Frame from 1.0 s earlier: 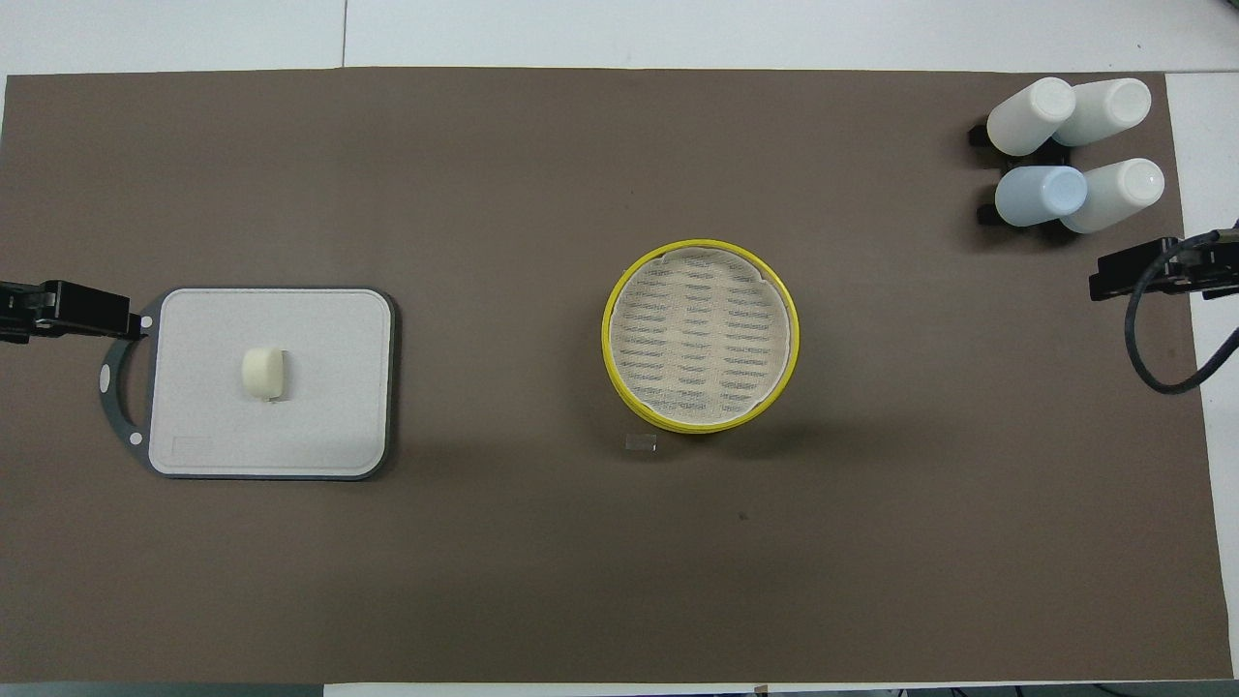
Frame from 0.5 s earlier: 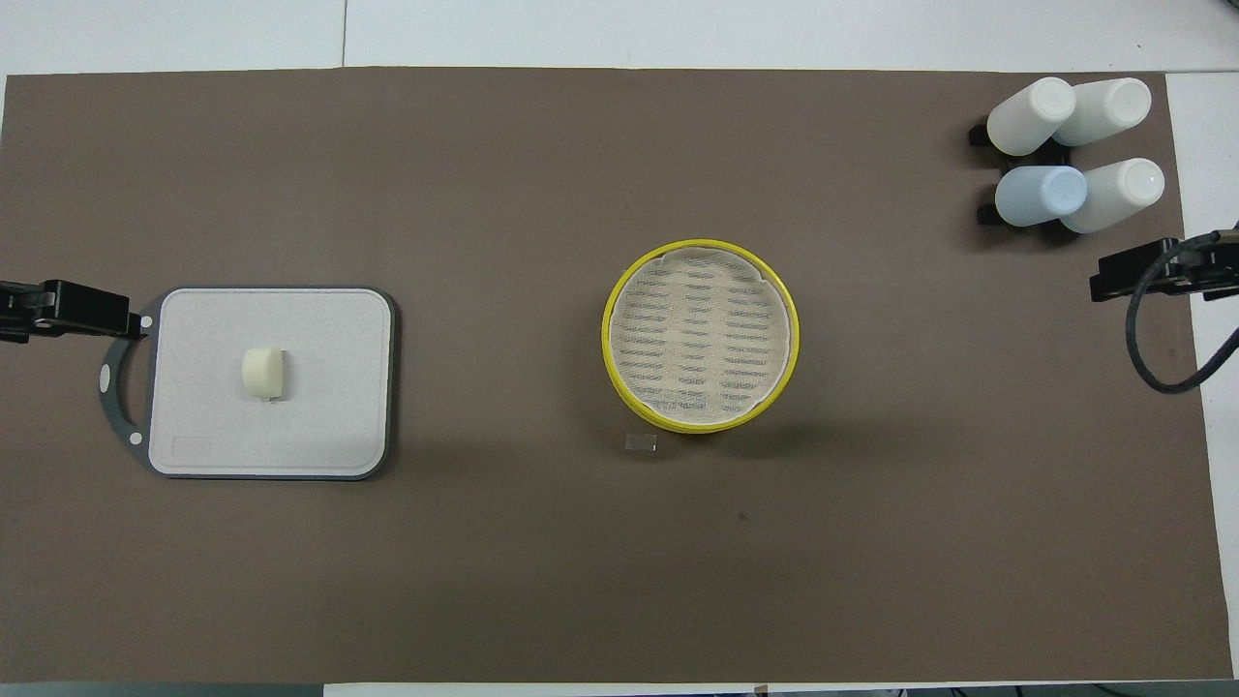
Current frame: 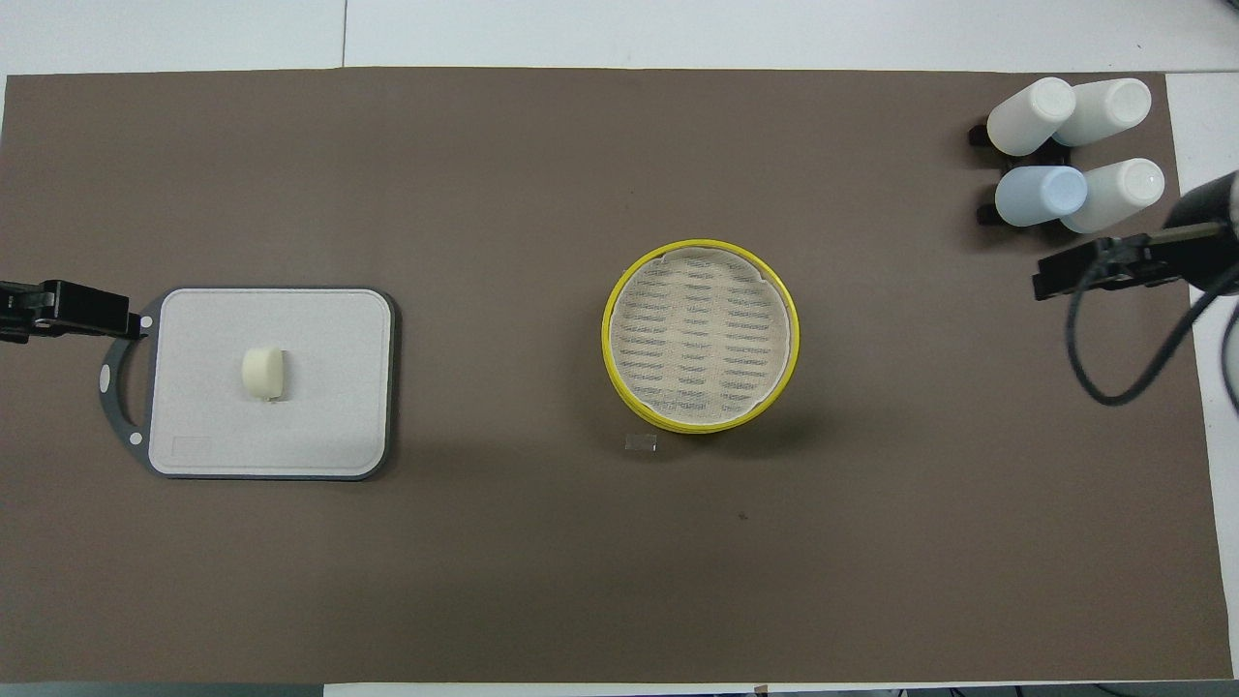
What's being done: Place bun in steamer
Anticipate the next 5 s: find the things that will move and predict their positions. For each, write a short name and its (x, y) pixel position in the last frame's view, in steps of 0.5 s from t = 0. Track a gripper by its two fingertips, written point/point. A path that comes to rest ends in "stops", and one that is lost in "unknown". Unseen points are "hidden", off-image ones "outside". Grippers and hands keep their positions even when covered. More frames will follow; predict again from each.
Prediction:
small white bun: (263, 374) (263, 374) (263, 374) (263, 374) (263, 374) (264, 373) (283, 362) (395, 305) hidden hidden hidden
yellow-rimmed woven steamer lid: (701, 335) (701, 335) (701, 335) (701, 335) (707, 335) (728, 337) hidden (1113, 285) (1107, 295) stops
robot's left gripper: (126, 325)/(21, 330) (126, 325)/(21, 330) (180, 338)/(86, 342) (263, 373)/(188, 373) (288, 371)/(218, 372) (289, 370)/(232, 371) (268, 367)/(259, 367) (345, 291)/(335, 294) (572, 298)/(562, 302) (684, 345)/(674, 347) (700, 338)/(672, 346)
robot's right gripper: (1131, 273)/(1028, 285) (753, 293)/(662, 295) (647, 351)/(570, 353) (652, 356)/(580, 360) (621, 357)/(607, 358) (641, 339)/(633, 340) (833, 283)/(824, 285) (1010, 291)/(1002, 293) (1032, 316)/(1024, 318) (1024, 322)/(1016, 325) (1022, 323)/(1014, 325)

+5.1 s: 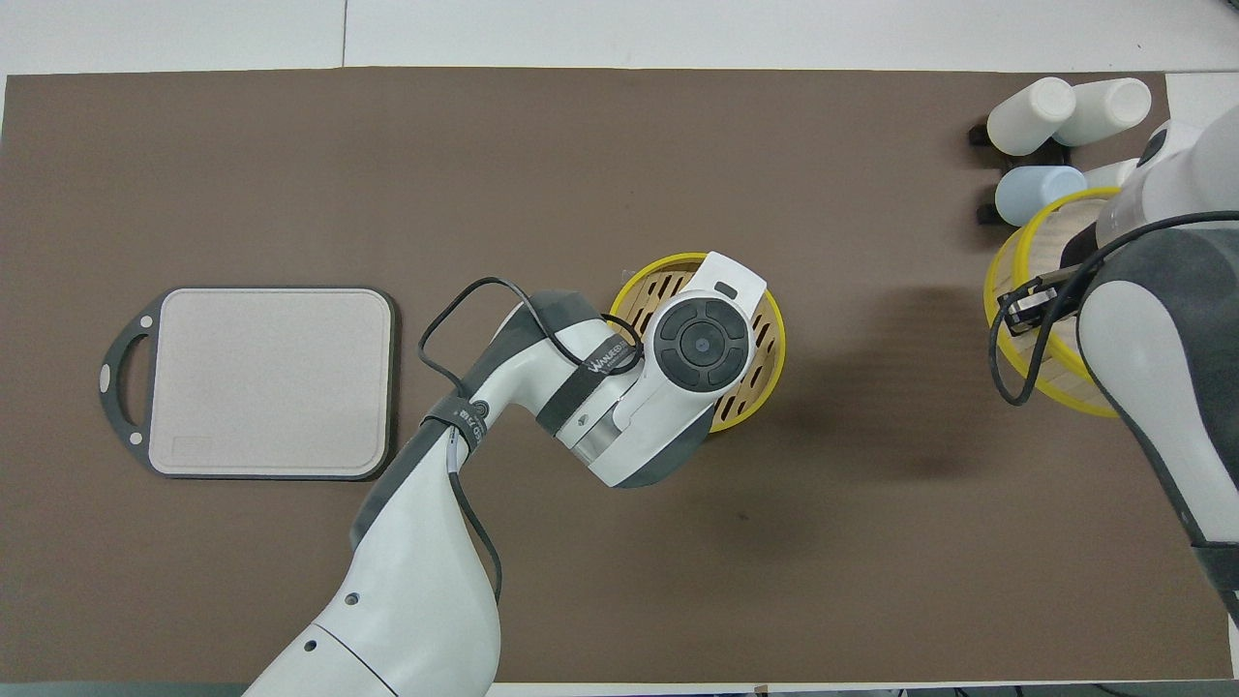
yellow-rimmed woven steamer lid: (1103, 302) (1096, 300) (1007, 283) (782, 323) (707, 325) (698, 334) (693, 339) stops
robot's left gripper: (703, 336)/(668, 345) (684, 299)/(609, 324) (440, 248)/(351, 276) (183, 262)/(78, 284) (141, 300)/(31, 315) (155, 330)/(48, 344) (162, 343)/(56, 356) (161, 341)/(58, 353) (160, 339)/(57, 349) stops
robot's right gripper: (1022, 323)/(1014, 325) (1021, 323)/(1013, 325) (907, 303)/(899, 305) (664, 334)/(656, 335) (618, 337)/(611, 338) (602, 352)/(593, 353) (599, 349)/(589, 351) (610, 353)/(591, 356) (636, 343)/(587, 347) (812, 277)/(723, 278) (1032, 279)/(931, 280)

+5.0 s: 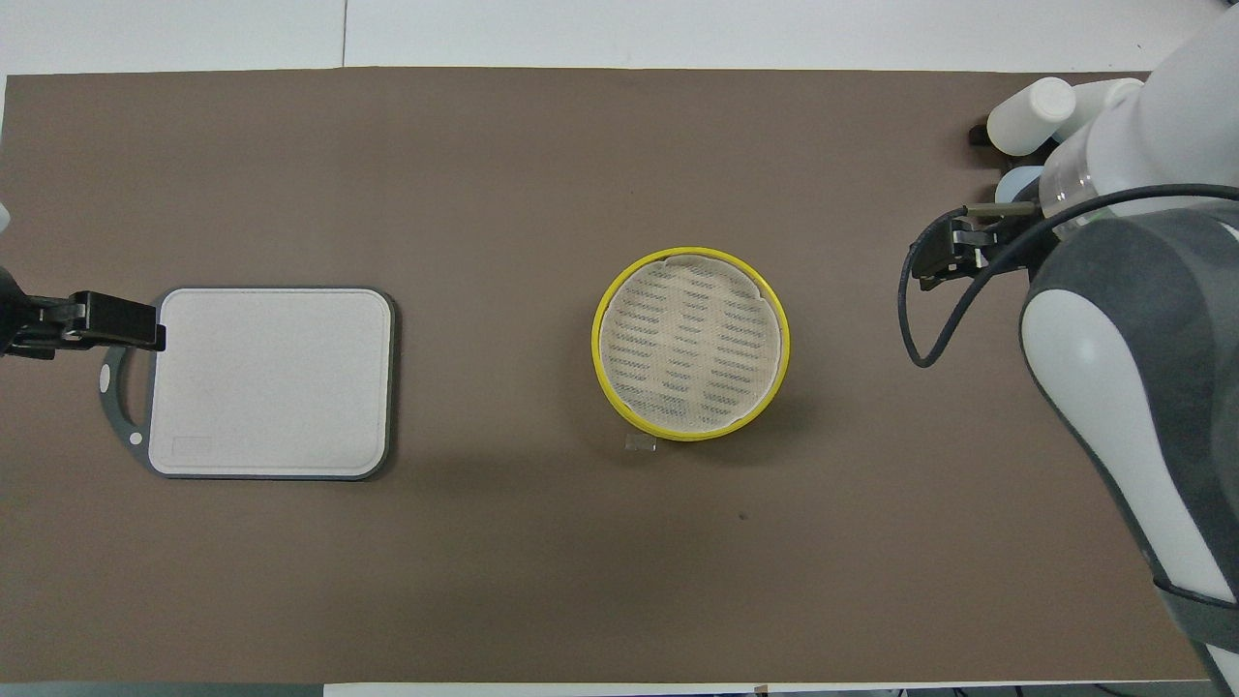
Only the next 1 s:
robot's right gripper: (1031, 279)/(930, 279) (1064, 311)/(961, 312) (1127, 296)/(1024, 294)

